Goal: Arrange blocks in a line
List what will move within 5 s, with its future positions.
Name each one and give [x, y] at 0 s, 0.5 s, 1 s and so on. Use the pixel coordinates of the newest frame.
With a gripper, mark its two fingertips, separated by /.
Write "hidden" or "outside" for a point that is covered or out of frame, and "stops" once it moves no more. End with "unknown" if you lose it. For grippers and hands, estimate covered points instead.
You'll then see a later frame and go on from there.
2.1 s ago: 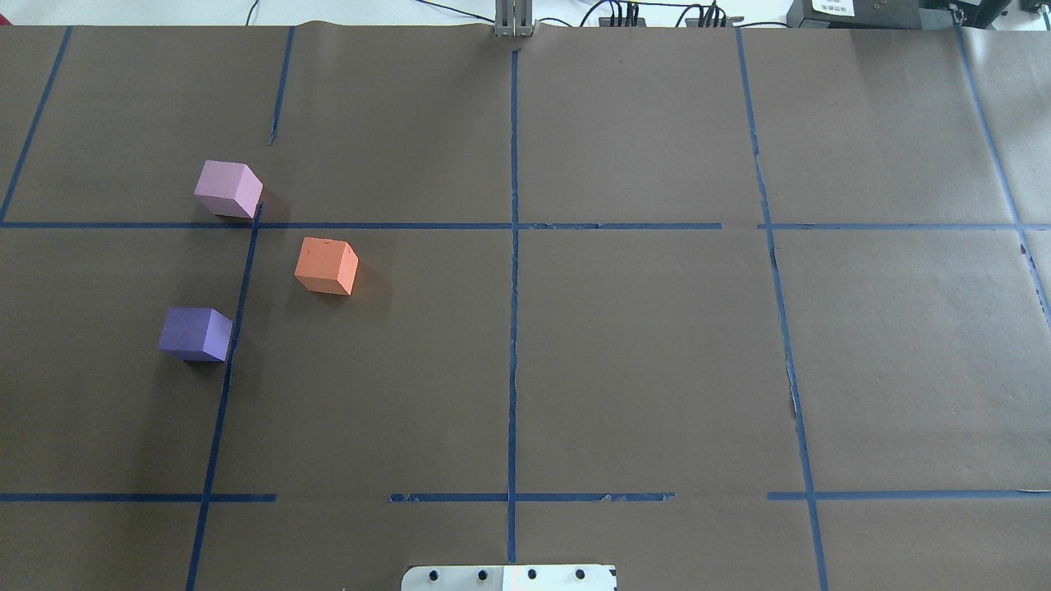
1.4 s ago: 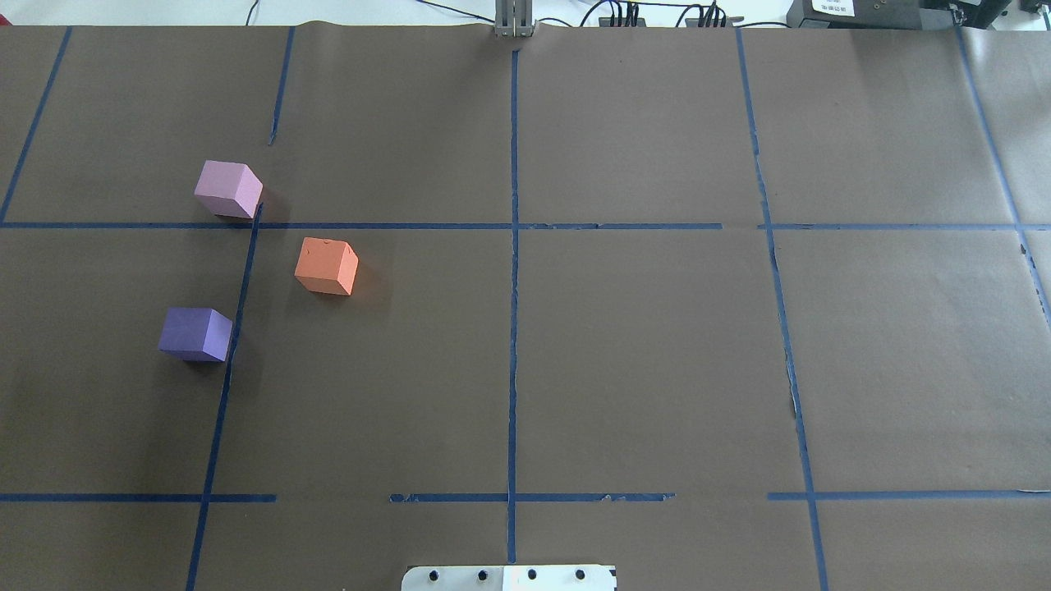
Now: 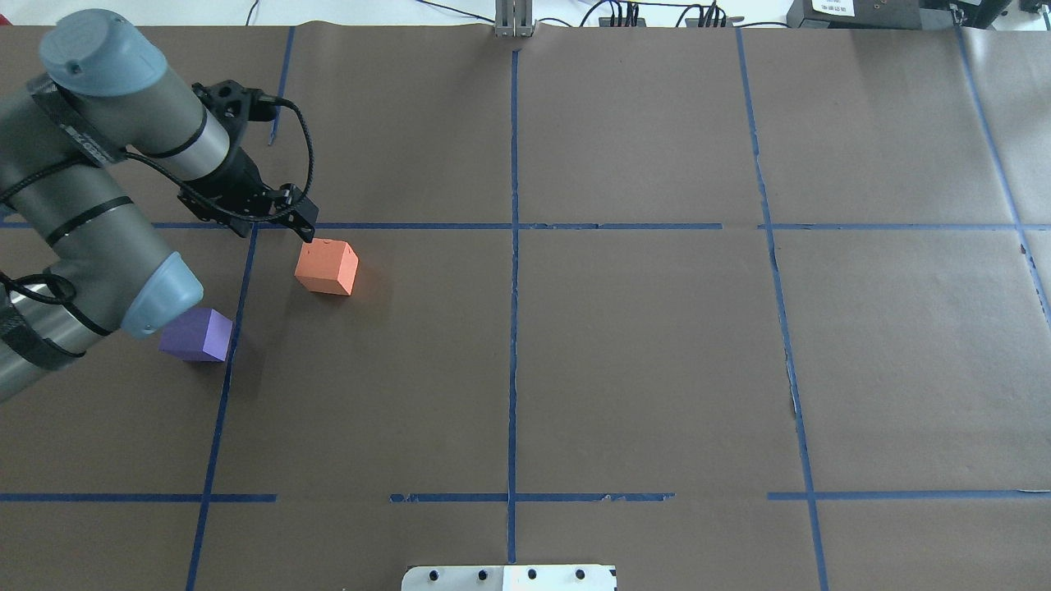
orange block: [327, 266] [327, 266] [327, 266] [327, 266] [327, 266] [325, 261] [286, 231] [215, 207] [173, 228] [181, 239] [194, 250]
robot's left gripper: [245, 231]/[305, 237] [277, 252]/[337, 257] [284, 254]/[343, 259] [292, 256]/[349, 262] [295, 262]/[351, 268] [307, 267]/[350, 272] [275, 219]/[311, 222] [186, 204]/[224, 209] [156, 227]/[193, 232] [163, 237]/[198, 241] [180, 251]/[214, 253]

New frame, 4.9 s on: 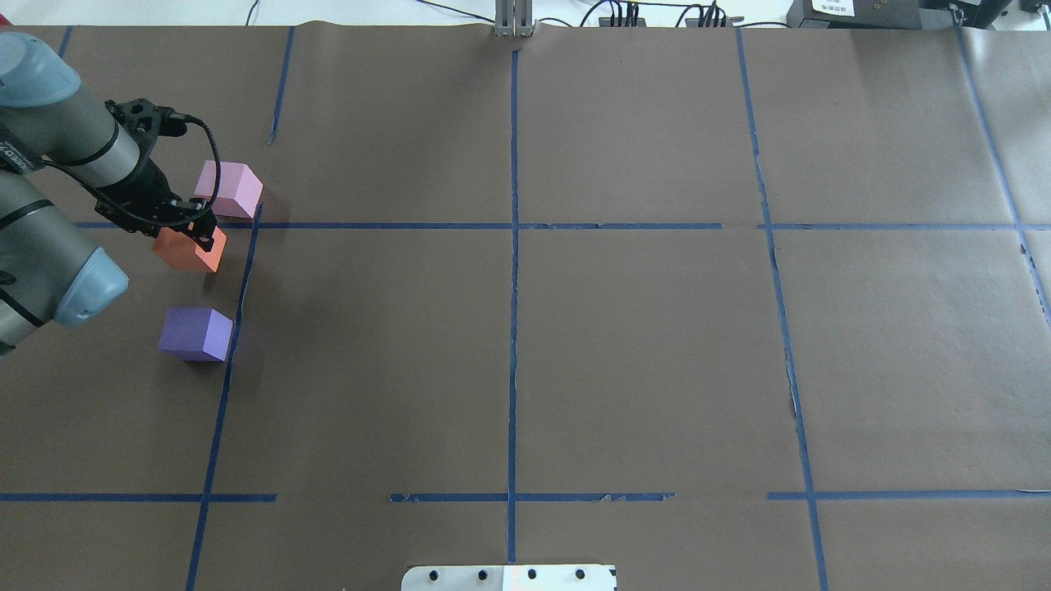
orange block: [190, 246] [202, 258] [209, 265] [211, 266] stops
robot's left gripper: [174, 245]/[208, 248] [189, 262]/[223, 264] [192, 266]/[225, 269] [194, 267]/[227, 270] [197, 265]/[231, 268] [196, 265]/[230, 268] [182, 260]/[237, 265] [172, 238]/[229, 242] [107, 172]/[171, 171] outside/[54, 168] outside

